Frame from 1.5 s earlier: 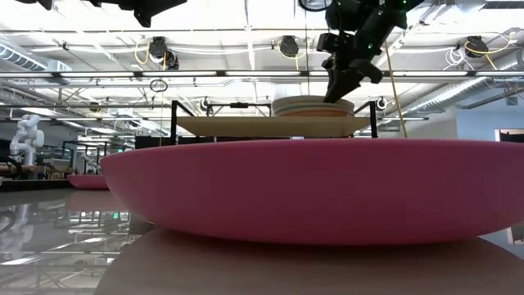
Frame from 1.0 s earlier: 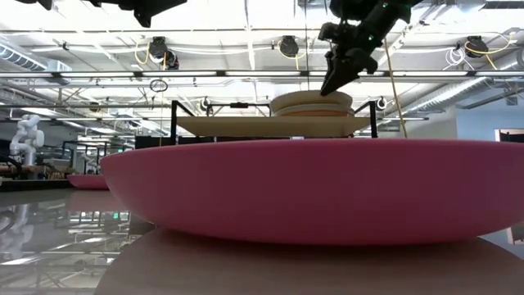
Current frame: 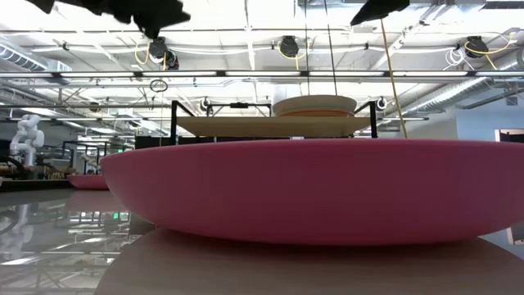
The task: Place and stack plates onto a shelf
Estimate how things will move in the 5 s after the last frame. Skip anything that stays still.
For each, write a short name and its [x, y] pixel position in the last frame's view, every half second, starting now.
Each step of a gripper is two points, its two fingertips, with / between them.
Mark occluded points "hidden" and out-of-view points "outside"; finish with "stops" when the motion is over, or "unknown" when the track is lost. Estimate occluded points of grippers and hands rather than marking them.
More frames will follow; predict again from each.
beige plate: hidden hidden hidden hidden hidden [27, 159] [153, 46] [235, 24] [289, 34] [309, 73] [296, 96]
robot's left gripper: [190, 17]/[182, 6] [137, 123]/[132, 120] [107, 169]/[105, 175] [37, 140]/[6, 127] outside outside [175, 20]/[174, 20] [262, 26]/[262, 26] [280, 44]/[281, 44] [294, 78]/[294, 77] [286, 85]/[290, 81]
robot's right gripper: [354, 18]/[350, 21] [348, 27]/[345, 30] [340, 40]/[337, 42] [342, 41]/[339, 44] [336, 29]/[333, 33] [335, 4]/[331, 9] outside outside outside outside outside

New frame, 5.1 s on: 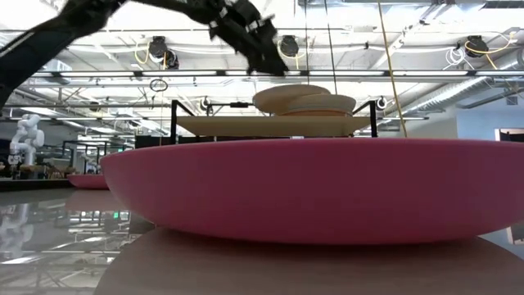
beige plate: [292, 99] [300, 100] [308, 101] [314, 102] stops
robot's left gripper: [284, 74]/[288, 70] [237, 92]/[240, 90] [245, 98]/[247, 96] [205, 58]/[207, 54] [134, 125]/[138, 125] [125, 149]/[129, 151] [122, 166]/[125, 170] [137, 148]/[141, 151] [148, 142]/[152, 143] stops
robot's right gripper: outside outside outside outside outside outside outside [383, 84]/[378, 86] [411, 142]/[407, 138] [422, 166]/[420, 161] [421, 175]/[419, 169]

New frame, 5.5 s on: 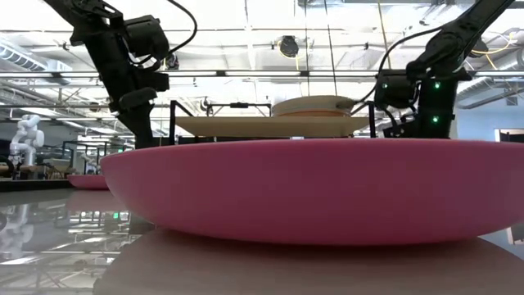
peach plate: hidden [412, 138] [373, 88] [302, 31] [239, 52] [233, 95] [231, 104] [231, 108] stops
pink plate: [103, 182] [103, 182] [103, 182] [103, 182] [103, 182] [103, 182] [103, 182] [103, 182] [103, 182] [103, 182] [99, 163]
robot's left gripper: [148, 142]/[152, 143] [148, 142]/[152, 143] [152, 140]/[156, 140] [164, 105]/[169, 104] [158, 88]/[163, 86] [157, 90]/[161, 88] [153, 93]/[157, 91] [136, 120]/[141, 119] [126, 166]/[130, 169] [124, 179]/[127, 183] [125, 166]/[125, 166]
robot's right gripper: [424, 179]/[423, 178] [412, 156]/[412, 156] [364, 55]/[364, 55] [304, 13]/[304, 13] [247, 37]/[247, 37] [241, 86]/[241, 86] [243, 93]/[243, 93] [242, 73]/[242, 74] outside outside outside

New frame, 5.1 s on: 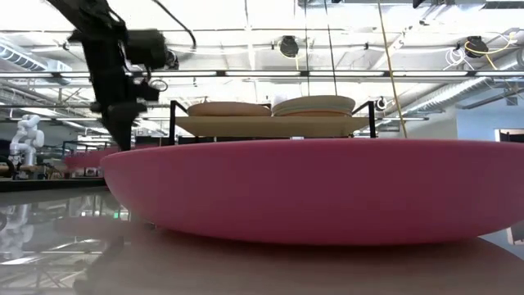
pink plate: [98, 158] [158, 111] [217, 64] [229, 96] [228, 104] stops
robot's left gripper: [127, 152]/[128, 153] [151, 66]/[151, 66] [209, 57]/[209, 57] [217, 92]/[216, 92] [218, 92]/[216, 92] [215, 35]/[209, 27] [226, 26]/[219, 11] [218, 70]/[211, 53] [208, 85]/[199, 67] [211, 97]/[201, 77] [208, 102]/[199, 83]
robot's right gripper: outside outside outside outside outside [314, 15]/[311, 20] [339, 47]/[331, 53] [405, 80]/[390, 90] outside outside [423, 194]/[417, 192]

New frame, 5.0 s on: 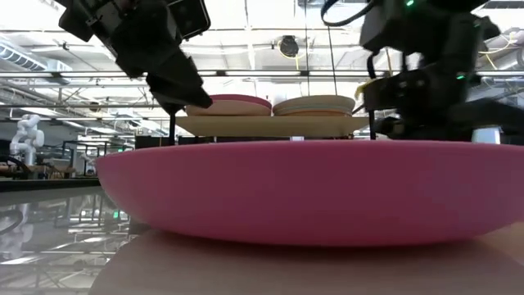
magenta plate: [324, 192] [321, 190] [322, 190] [269, 98] [157, 167] [170, 158] [180, 162] [197, 180] [204, 160] [206, 130] [213, 82]
peach plate: [499, 210] hidden hidden [436, 193] stops
robot's left gripper: [208, 102]/[199, 83] [202, 119]/[192, 102] [213, 170]/[206, 150] [204, 197]/[198, 185] [201, 157]/[201, 157] [203, 54]/[203, 54] [176, 76]/[176, 76] [154, 146]/[150, 144] [139, 175]/[118, 181] [143, 197]/[138, 199] [191, 67]/[190, 68]
robot's right gripper: [423, 194]/[417, 192] [368, 184]/[363, 180] [352, 124]/[348, 124] [346, 76]/[343, 80] [345, 74]/[342, 78] [343, 72]/[340, 76] [343, 73]/[340, 76] [340, 68]/[337, 73] [341, 68]/[338, 72] [339, 65]/[336, 70] [338, 64]/[335, 69]

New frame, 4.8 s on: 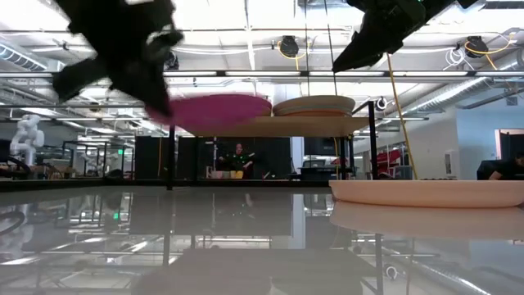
magenta plate: [208, 112] [220, 53] [224, 67] [225, 88] [228, 103] stops
peach plate: [434, 193] [434, 193] [434, 193] [434, 193] [434, 193] [434, 193] [434, 193] [400, 159] [367, 124] [326, 89] [275, 55]
robot's left gripper: [171, 122]/[170, 123] [191, 50]/[190, 51] [202, 66]/[202, 66] [207, 95]/[206, 96] [209, 99]/[206, 102] [200, 56]/[198, 63] outside [157, 7]/outside [157, 9]/outside [157, 9]/outside [158, 3]/outside
robot's right gripper: [339, 65]/[336, 70] [340, 64]/[336, 69] [339, 62]/[336, 67] [338, 61]/[335, 66] [339, 61]/[335, 66] [348, 56]/[341, 63] [417, 137]/[395, 140] [485, 186]/[452, 185] [477, 192]/[475, 192] [334, 10]/[334, 10] [262, 13]/[262, 13]

